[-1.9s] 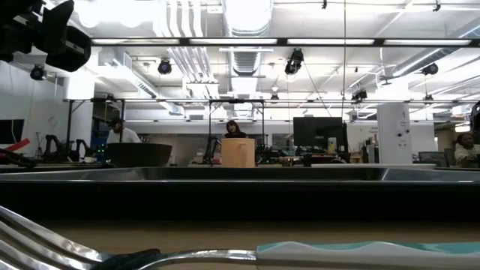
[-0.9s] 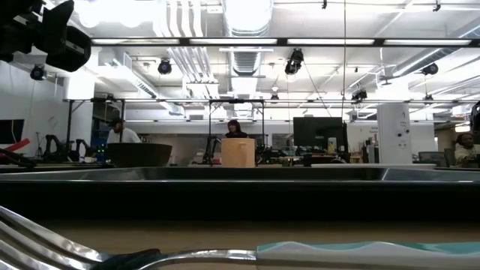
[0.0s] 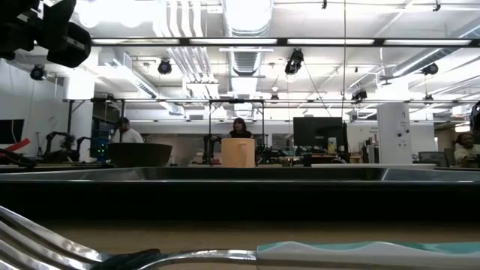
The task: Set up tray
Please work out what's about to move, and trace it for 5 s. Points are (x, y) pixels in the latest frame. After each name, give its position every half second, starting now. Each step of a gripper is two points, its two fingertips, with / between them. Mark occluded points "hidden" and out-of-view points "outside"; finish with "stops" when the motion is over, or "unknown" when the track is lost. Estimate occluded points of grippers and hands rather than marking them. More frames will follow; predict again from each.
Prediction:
robot's left gripper: outside (97, 25)/(86, 14) (111, 44)/(106, 36) (111, 43)/(106, 34) (111, 42)/(106, 33) (111, 42)/(106, 33) (111, 43)/(106, 33) (111, 52)/(107, 43) (113, 61)/(109, 53) (112, 74)/(106, 67) (111, 70)/(104, 62)
robot's right gripper: outside (415, 39)/(412, 42) (410, 39)/(408, 43) outside outside outside (240, 40)/(244, 42) (238, 90)/(242, 91) (226, 118)/(233, 119) (235, 120)/(247, 122) (236, 125)/(247, 126)

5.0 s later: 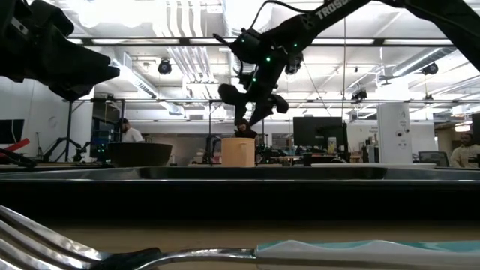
peach mug: (238, 154) (238, 154) (238, 154) (242, 153) (232, 132) (220, 107) (215, 90) (209, 90) (206, 88) (207, 93) (208, 98)
robot's left gripper: (111, 70)/(104, 62) (111, 69)/(105, 61) (111, 68)/(105, 60) (112, 64)/(105, 56) (127, 53)/(125, 44) (155, 62)/(159, 57) (172, 55)/(180, 52) (164, 70)/(173, 65) (173, 67)/(181, 60) (178, 64)/(184, 56) (176, 73)/(183, 68)
robot's right gripper: (236, 125)/(247, 126) (241, 138)/(253, 138) (247, 143)/(256, 144) (251, 143)/(251, 143) (238, 106)/(238, 106) (227, 87)/(227, 87) (220, 69)/(221, 69) (216, 69)/(217, 69) (209, 66)/(209, 66) (212, 75)/(212, 75) (208, 74)/(209, 73)

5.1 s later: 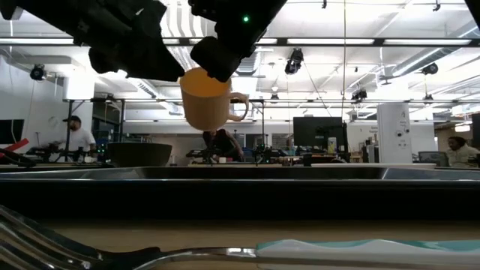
peach mug: (208, 99) (203, 95) (197, 92) (200, 94) (203, 96) (204, 100) (197, 108) (168, 98) (162, 101) (151, 129) (162, 147)
robot's left gripper: (174, 71)/(180, 67) (172, 67)/(178, 65) (173, 69)/(178, 68) (174, 78)/(179, 76) (178, 80)/(178, 80) (181, 82)/(181, 82) (176, 89)/(176, 89) (165, 73)/(165, 73) (158, 91)/(158, 91) (159, 120)/(159, 120) (172, 128)/(172, 128)
robot's right gripper: (211, 73)/(211, 73) (207, 71)/(207, 71) (200, 65)/(200, 65) (200, 65)/(201, 65) (194, 64)/(194, 64) (190, 62)/(191, 61) (222, 18)/(226, 14) (307, 67)/(309, 64) (332, 104)/(332, 101) (341, 102)/(340, 99) (341, 100)/(339, 98)

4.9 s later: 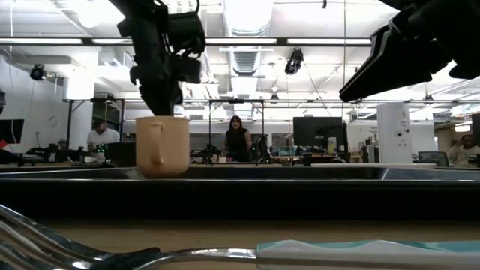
peach mug: (162, 147) (163, 149) (179, 149) (177, 149) (175, 149) stops
white plate: (373, 168) (373, 168) (373, 168) (373, 168) (373, 168) (373, 168) (373, 168) (373, 168) (373, 168) (373, 168) (359, 169)
robot's left gripper: (171, 129)/(171, 129) (172, 136)/(172, 136) (182, 125)/(181, 124) (179, 110)/(177, 107) (190, 15)/(188, 8) (143, 26)/(139, 19) (146, 43)/(143, 36) (146, 43)/(142, 36) (139, 34)/(133, 25) (136, 29)/(128, 20) (134, 29)/(126, 20)
robot's right gripper: (341, 100)/(339, 98) (341, 101)/(339, 99) (341, 101)/(339, 99) (337, 92)/(337, 90) (383, 57)/(387, 57) (400, 83)/(413, 85) (399, 114)/(419, 114) (398, 144)/(419, 143) (416, 154)/(438, 153) (418, 173)/(438, 173) (420, 173)/(422, 173)

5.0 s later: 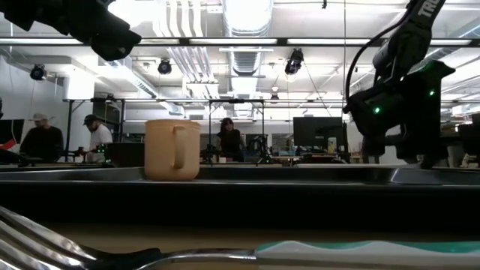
white plate: (359, 169) (363, 150) (354, 123) (349, 93) (345, 84) (317, 113) (270, 153) (267, 162) (264, 172) stops
robot's left gripper: (134, 29)/(126, 20) (134, 32)/(126, 23) (138, 63)/(130, 55) (154, 19)/(148, 10) (153, 14)/(147, 5) (154, 9)/outside (154, 9)/outside (154, 10)/(148, 1) (154, 10)/(148, 1) (154, 10)/(148, 1) (144, 73)/(146, 71)
robot's right gripper: (420, 173)/(422, 173) (414, 135)/(414, 135) (403, 114)/(404, 114) (369, 75)/(369, 75) (362, 81)/(362, 81) (342, 121)/(342, 121) (304, 137)/(305, 137) (301, 150)/(301, 150) (305, 172)/(305, 172) (305, 160)/(309, 161) (315, 69)/(319, 76)

